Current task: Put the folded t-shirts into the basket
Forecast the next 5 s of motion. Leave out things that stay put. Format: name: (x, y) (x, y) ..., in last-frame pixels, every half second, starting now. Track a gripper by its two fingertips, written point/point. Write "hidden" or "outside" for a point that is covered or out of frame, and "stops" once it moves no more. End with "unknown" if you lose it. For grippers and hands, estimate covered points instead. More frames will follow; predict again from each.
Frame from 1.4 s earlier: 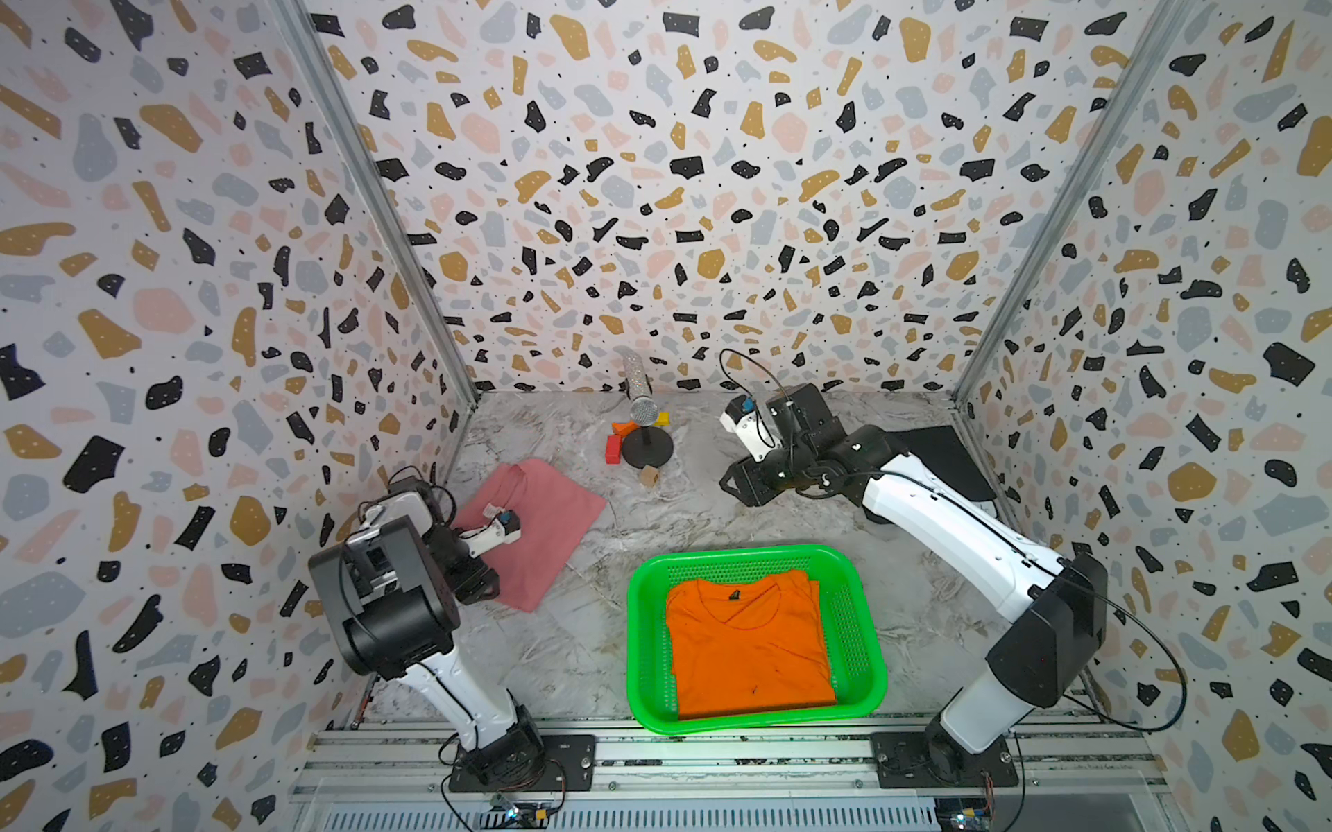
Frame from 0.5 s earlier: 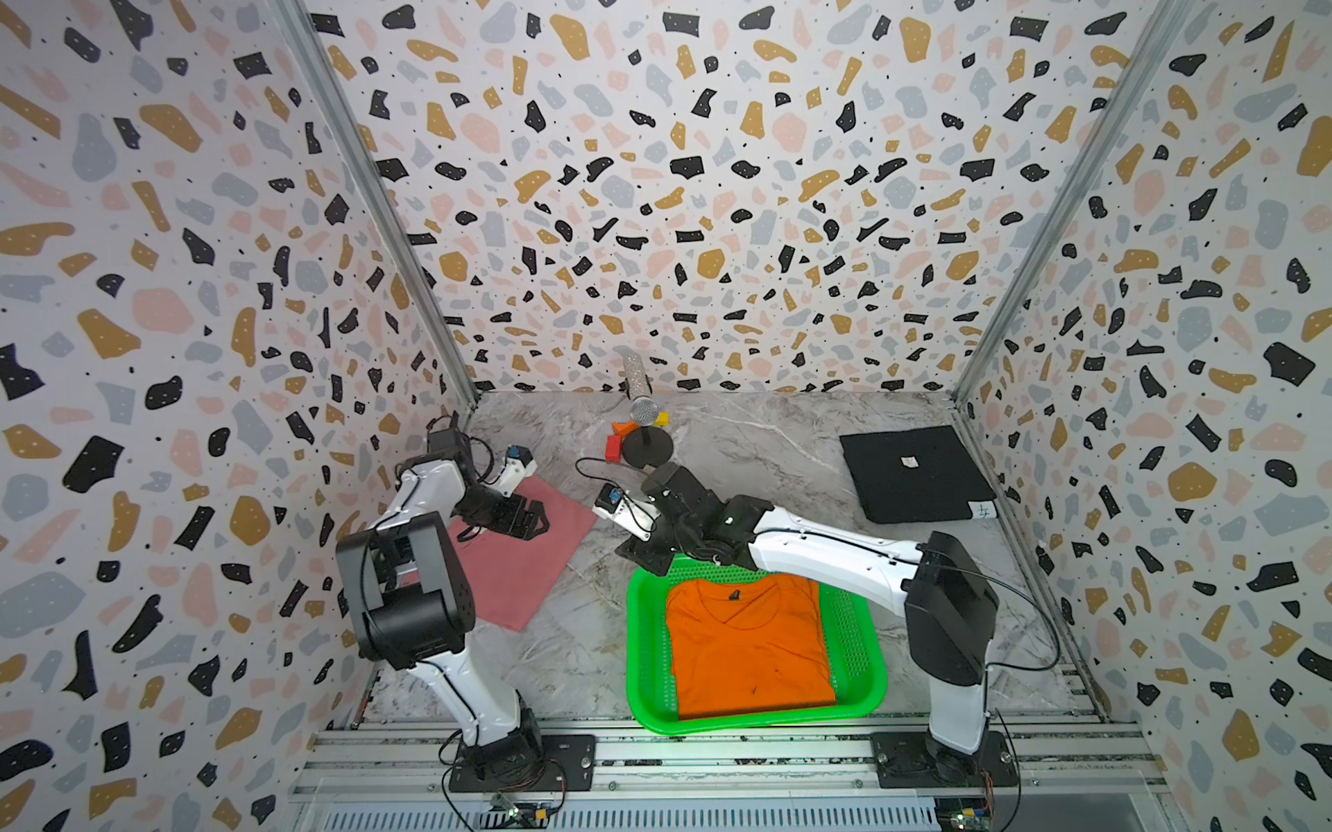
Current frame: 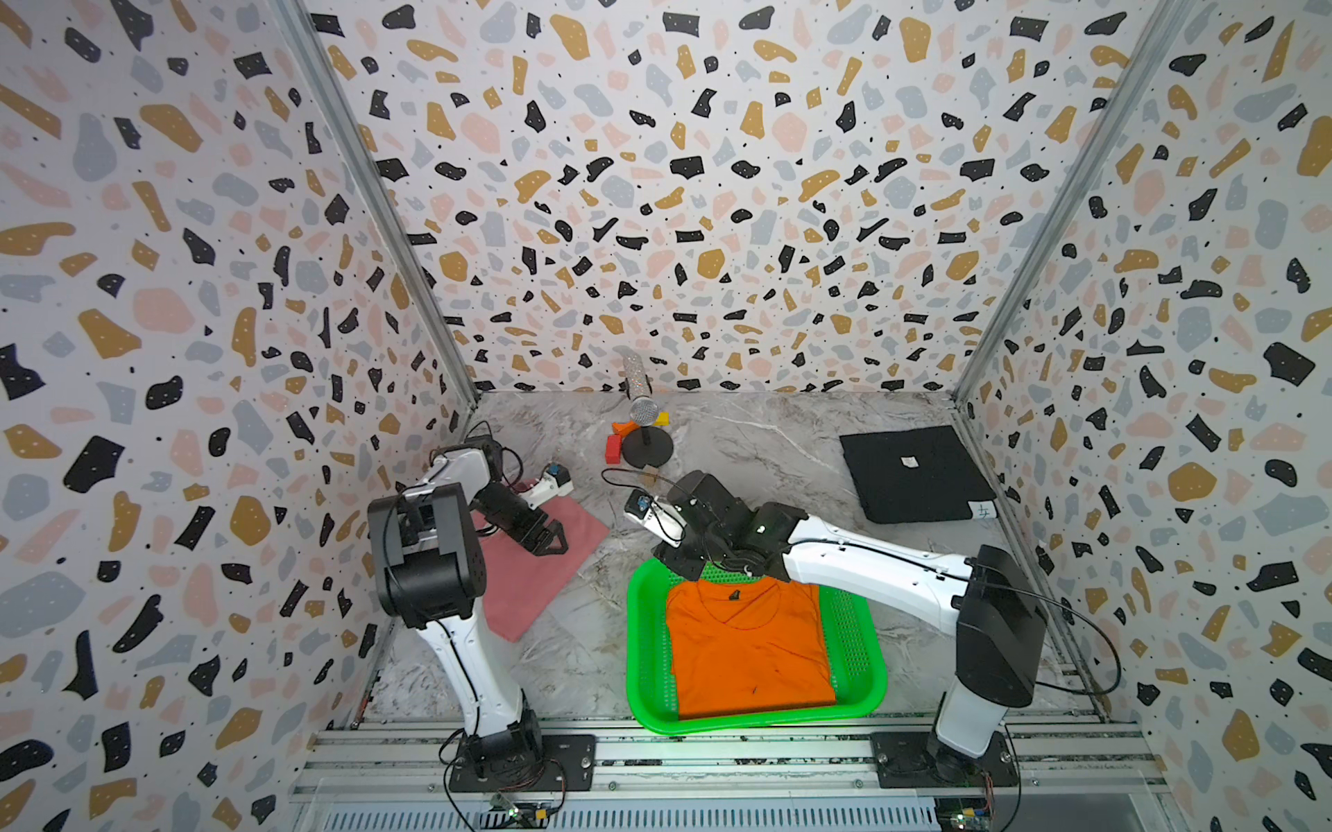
pink folded t-shirt: (529, 562) (538, 570) (548, 579) (552, 582) (552, 582) (559, 584) (568, 574) (578, 560) (586, 544) (594, 542) (598, 539)
left gripper: (556, 557)/(568, 543) (526, 546)/(532, 525) (497, 535)/(495, 507) (489, 538)/(483, 509) (490, 545)/(484, 523) (503, 540)/(501, 528) (527, 518)/(528, 512) (545, 498)/(546, 491) (557, 481)/(559, 475) (572, 475)/(573, 469) (582, 473)/(582, 467)
right gripper: (656, 555)/(685, 578) (648, 548)/(677, 570) (640, 540)/(669, 561) (636, 538)/(665, 559) (637, 540)/(666, 560) (644, 533)/(672, 548) (656, 539)/(679, 549) (669, 521)/(690, 529) (672, 517)/(693, 524) (672, 524)/(695, 531) (671, 533)/(694, 541)

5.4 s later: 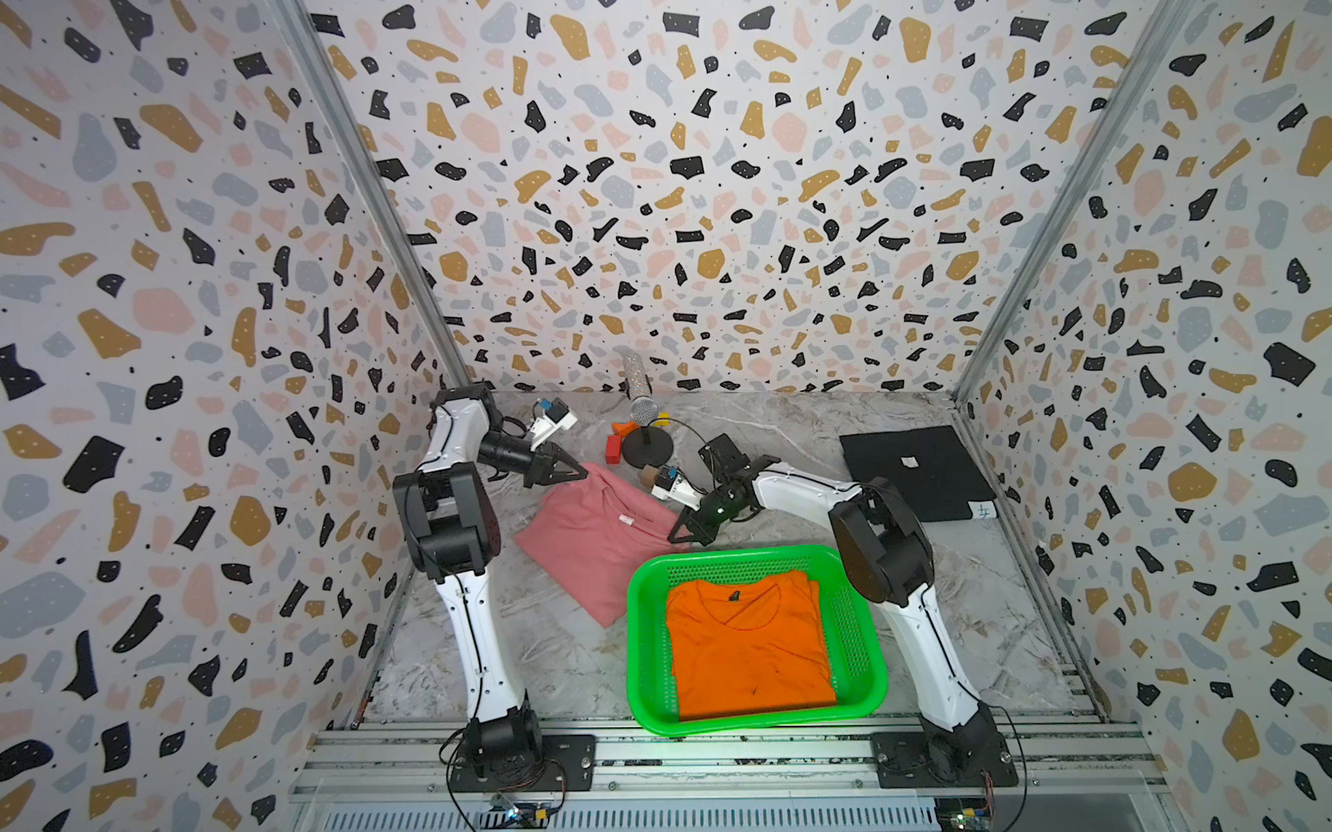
pink folded t-shirt: (599, 541) (610, 518) (637, 478) (730, 549) (776, 628) (772, 641) (772, 653) (768, 659) (760, 657) (756, 636) (751, 632)
left gripper: (587, 478)/(587, 470) (574, 460)/(574, 453) (572, 437)/(572, 431) (656, 499)/(656, 493) (693, 584)/(695, 578) (685, 614)/(687, 605) (683, 643)/(685, 634) (683, 659)/(685, 651) (681, 639)/(683, 630) (689, 593)/(695, 582) (660, 547)/(683, 532)
right gripper: (668, 537)/(687, 543) (670, 505)/(679, 512) (693, 470)/(699, 476) (787, 532)/(793, 539) (839, 605)/(845, 612) (841, 616)/(847, 622) (839, 622)/(845, 628) (832, 628)/(839, 634) (822, 612)/(830, 618) (805, 584)/(824, 593) (818, 520)/(839, 553)

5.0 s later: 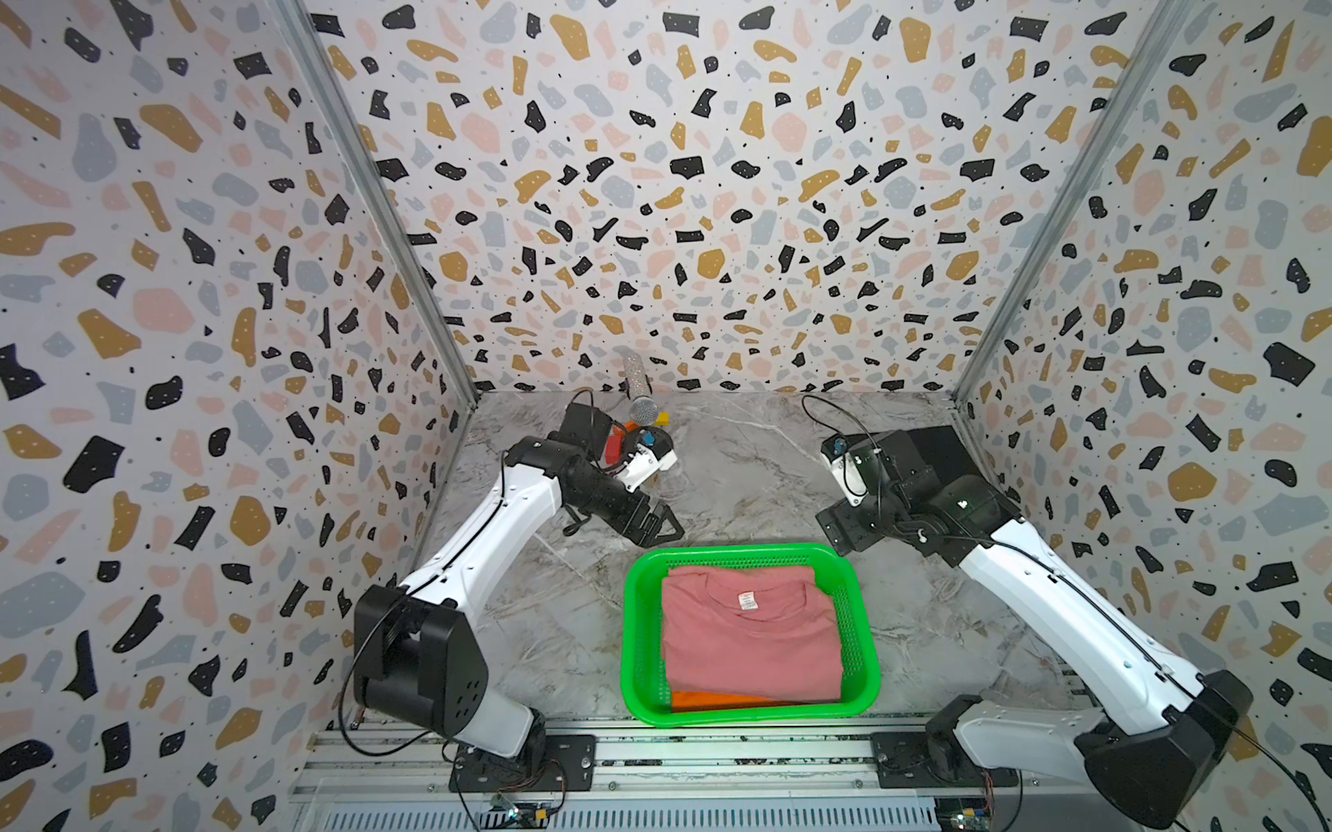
pink folded t-shirt: (751, 632) (751, 632) (755, 617) (772, 537) (763, 471) (760, 458) stops
green plastic basket: (749, 634) (749, 634) (754, 618) (774, 534) (765, 470) (760, 458) stops
black folded t-shirt: (918, 474) (918, 474) (918, 474) (918, 474) (918, 474) (918, 474) (918, 476) (916, 491) (914, 578) (889, 620) (858, 634)
left gripper: (660, 547)/(683, 532) (639, 570)/(664, 555) (620, 557)/(643, 543) (616, 563)/(641, 549) (624, 571)/(653, 558) (645, 594)/(672, 583) (649, 597)/(676, 589) (641, 593)/(670, 582) (631, 576)/(656, 564) (629, 557)/(639, 543) (637, 570)/(653, 557)
right gripper: (818, 520)/(839, 553) (841, 577)/(854, 597) (838, 570)/(853, 582) (853, 504)/(868, 511) (838, 449)/(850, 453) (871, 436)/(892, 441) (890, 486)/(913, 498) (889, 518)/(912, 530) (885, 616)/(912, 630) (847, 647)/(872, 661) (791, 624)/(814, 634)

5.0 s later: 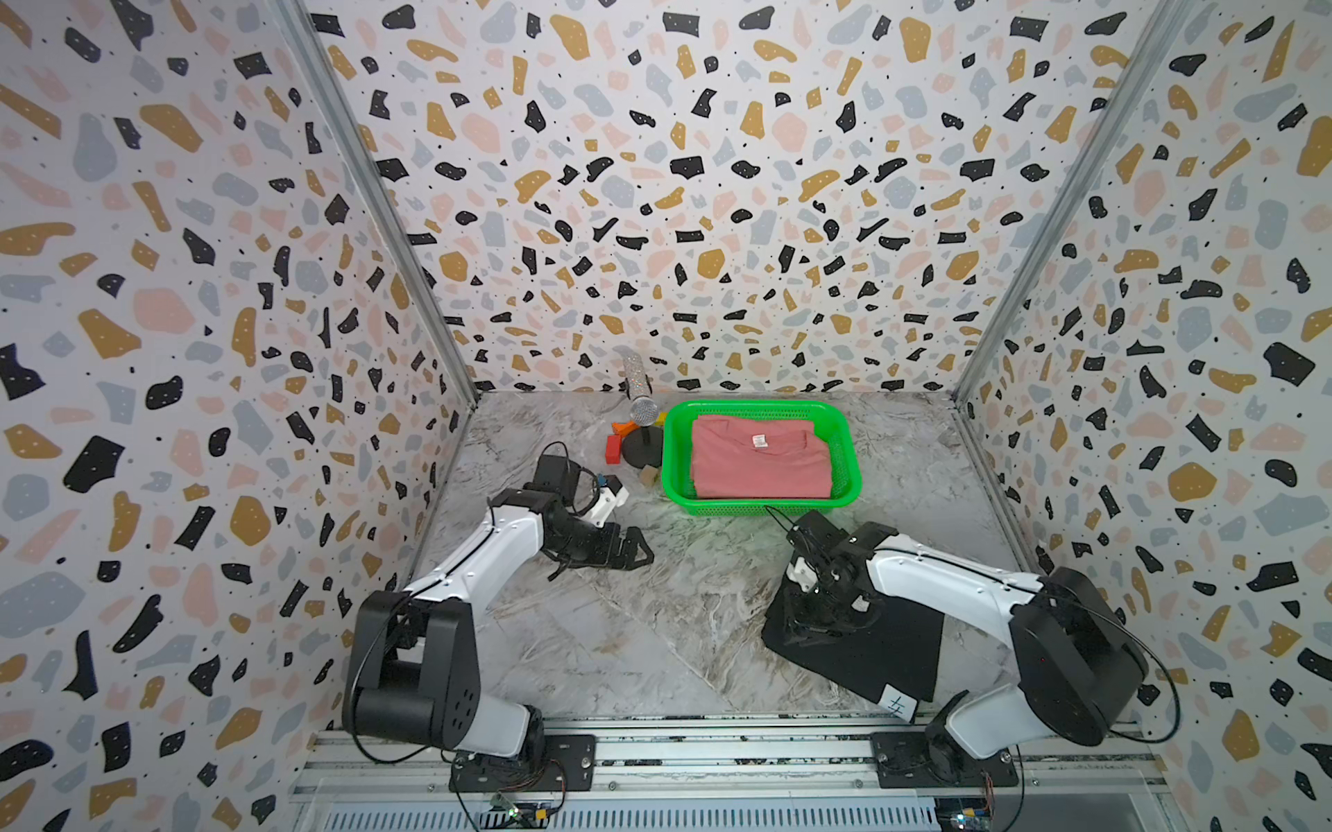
black folded t-shirt: (858, 634) (858, 630) (826, 626) (801, 622) (801, 622) (801, 622) (801, 622) (801, 624) (801, 627) (799, 632) (794, 641)
left gripper: (637, 570)/(653, 557) (637, 570)/(653, 557) (636, 575)/(652, 562) (644, 584)/(662, 572) (690, 606)/(711, 594) (718, 599)/(736, 579) (719, 593)/(737, 573) (716, 593)/(730, 577) (713, 594)/(723, 582) (711, 599)/(720, 591) (708, 599)/(716, 591)
right gripper: (791, 624)/(814, 634) (799, 574)/(818, 582) (754, 595)/(772, 601) (732, 595)/(749, 602) (801, 535)/(822, 552) (862, 552)/(885, 572) (868, 554)/(891, 574) (859, 556)/(879, 577) (849, 555)/(867, 575) (841, 549)/(855, 566) (843, 571)/(854, 587)

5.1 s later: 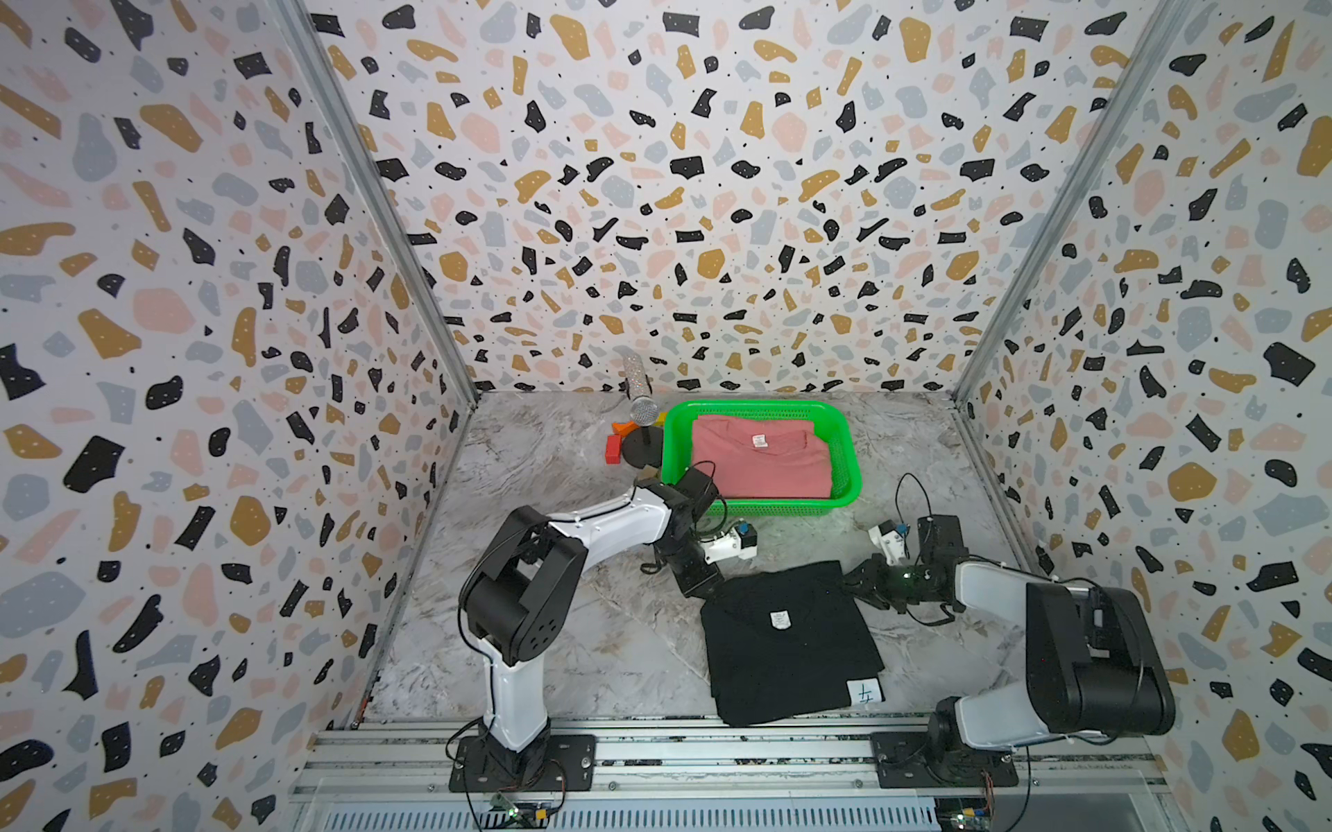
black folded t-shirt: (791, 643) (785, 641) (787, 618) (786, 562) (774, 477) (769, 458) (763, 459) stops
left gripper: (706, 599)/(714, 591) (699, 591)/(708, 584) (699, 566)/(708, 560) (696, 537)/(703, 529) (685, 452)/(691, 443) (684, 436)/(691, 430) (685, 442)/(693, 434) (682, 440)/(693, 429) (684, 439)/(704, 427) (696, 453)/(722, 434) (693, 503)/(720, 490)
right gripper: (843, 576)/(853, 591) (849, 582)/(858, 595) (860, 568)/(868, 582) (863, 514)/(871, 529) (850, 427)/(856, 440) (837, 416)/(843, 429) (826, 430)/(834, 441) (820, 422)/(830, 437) (820, 413)/(832, 432) (827, 415)/(844, 437) (816, 479)/(839, 495)

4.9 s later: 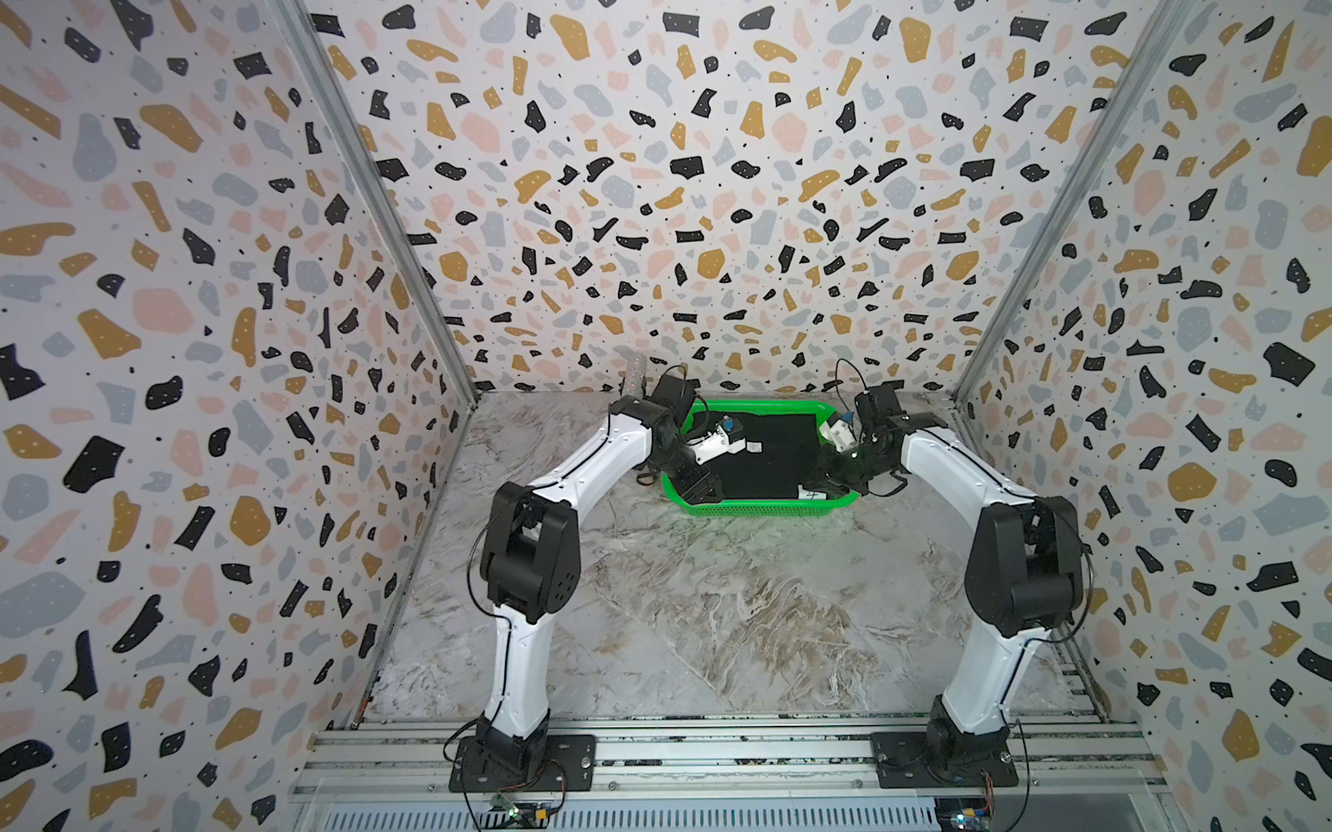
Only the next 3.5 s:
left gripper: (693, 503)/(720, 491) (693, 501)/(720, 487) (693, 506)/(720, 492) (636, 526)/(660, 503) (596, 550)/(611, 519) (587, 557)/(594, 521) (590, 559)/(596, 520) (599, 566)/(604, 524)
right gripper: (816, 478)/(839, 495) (818, 483)/(839, 497) (820, 446)/(839, 464) (856, 487)/(864, 516) (864, 529)/(869, 561) stops

